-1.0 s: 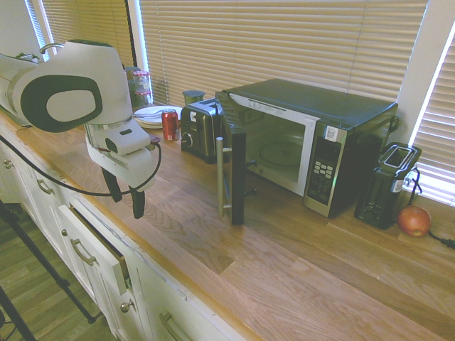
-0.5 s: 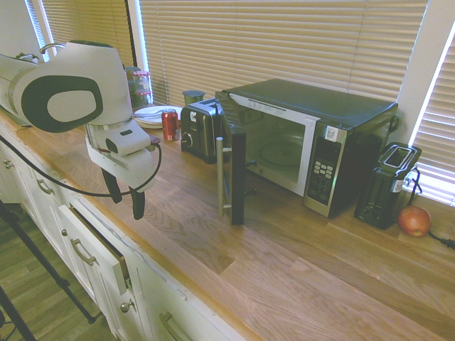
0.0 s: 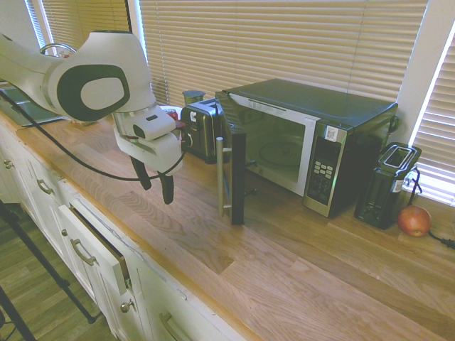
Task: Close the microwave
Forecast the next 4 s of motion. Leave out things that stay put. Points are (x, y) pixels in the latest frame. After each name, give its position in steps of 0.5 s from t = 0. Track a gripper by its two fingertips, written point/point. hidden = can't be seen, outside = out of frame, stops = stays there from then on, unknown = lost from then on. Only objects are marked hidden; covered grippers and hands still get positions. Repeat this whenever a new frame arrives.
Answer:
microwave door: (230, 153) (230, 153) (230, 153) (232, 153) (245, 153) (259, 149) (264, 146) stops
gripper: (173, 194)/(155, 182) (192, 175)/(173, 166) (203, 155)/(185, 148) (222, 141)/(203, 134) (243, 135)/(223, 129) (265, 125)/(245, 120) (275, 127)/(256, 122) (257, 140)/(237, 132) (228, 160)/(208, 151)

